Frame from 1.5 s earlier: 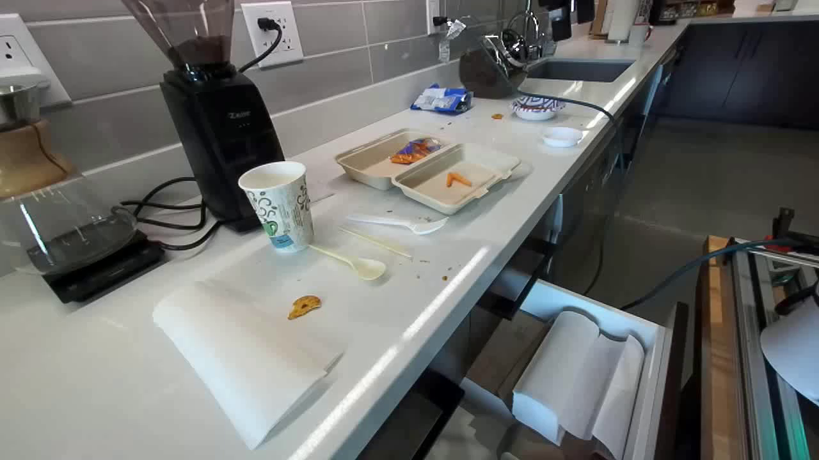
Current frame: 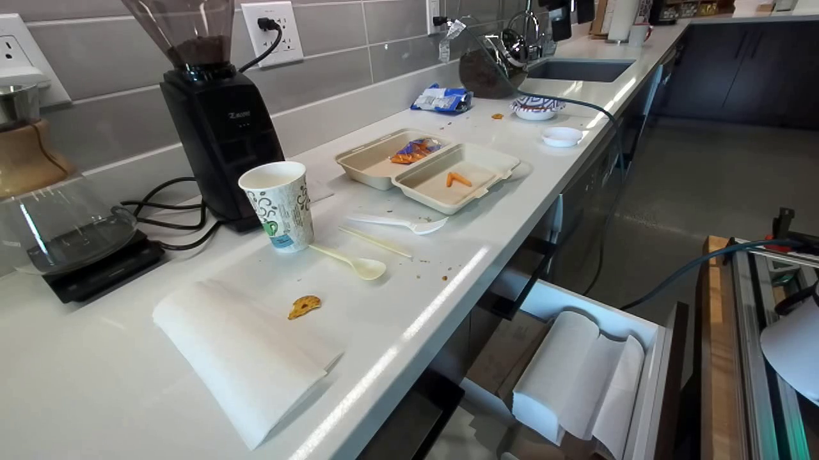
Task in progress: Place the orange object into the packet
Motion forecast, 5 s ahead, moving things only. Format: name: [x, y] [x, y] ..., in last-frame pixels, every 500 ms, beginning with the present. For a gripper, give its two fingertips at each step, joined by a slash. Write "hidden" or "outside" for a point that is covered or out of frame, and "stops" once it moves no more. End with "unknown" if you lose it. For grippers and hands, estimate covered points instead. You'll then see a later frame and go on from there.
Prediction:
gripper: [586, 21]/[564, 38] [586, 21]/[564, 38] [552, 43]/[518, 67] [505, 77]/[465, 104] [467, 83]/[424, 100] [459, 111]/[418, 127] [460, 109]/[420, 126] [465, 120]/[428, 139] [470, 141]/[435, 159] [485, 151]/[447, 168] [486, 159]/[448, 174]

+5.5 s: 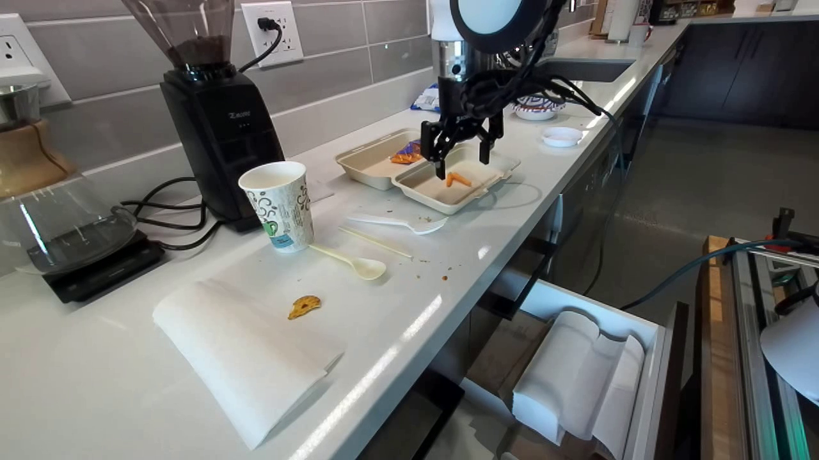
orange snack stick: [458, 179] [458, 179] [458, 179] [455, 179] [449, 180] [447, 175] [443, 161] [443, 140] [449, 135] [441, 132] [434, 137]
gripper: [482, 162]/[443, 177] [479, 163]/[440, 176] [475, 166]/[435, 177] [465, 178]/[443, 185] [457, 182]/[449, 185] [455, 178]/[447, 181] [450, 164]/[442, 167] [451, 140]/[443, 143] [459, 138]/[451, 141] [449, 135]/[442, 137] [445, 139]/[438, 142]

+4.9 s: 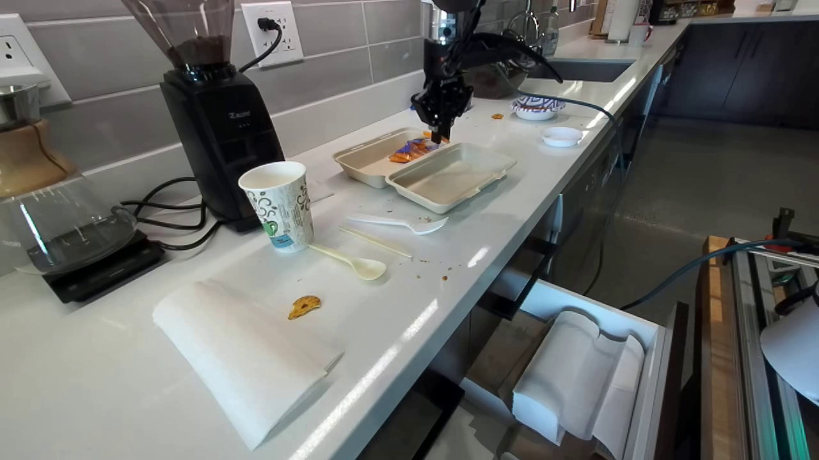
orange snack stick: [434, 137] [431, 137] [429, 139] [428, 142] [426, 143] [425, 144] [423, 146] stops
gripper: [445, 139]/[438, 141] [443, 138]/[436, 141] [439, 141]/[433, 144] [438, 142]/[432, 145] [432, 143]/[427, 146] [437, 147]/[432, 150] [435, 146]/[429, 149] [433, 147]/[428, 150] [429, 147]/[424, 150] stops

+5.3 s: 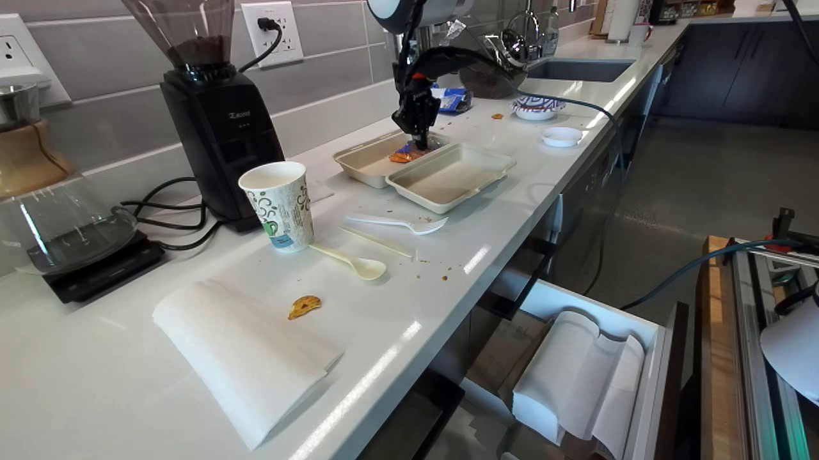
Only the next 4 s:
gripper: [425, 148]/[423, 149] [426, 146]/[426, 146] [432, 131]/[431, 132] [427, 115]/[427, 116] [434, 98]/[425, 103] [457, 77]/[430, 91] [479, 55]/[445, 70] [494, 38]/[457, 51] [499, 37]/[462, 50]

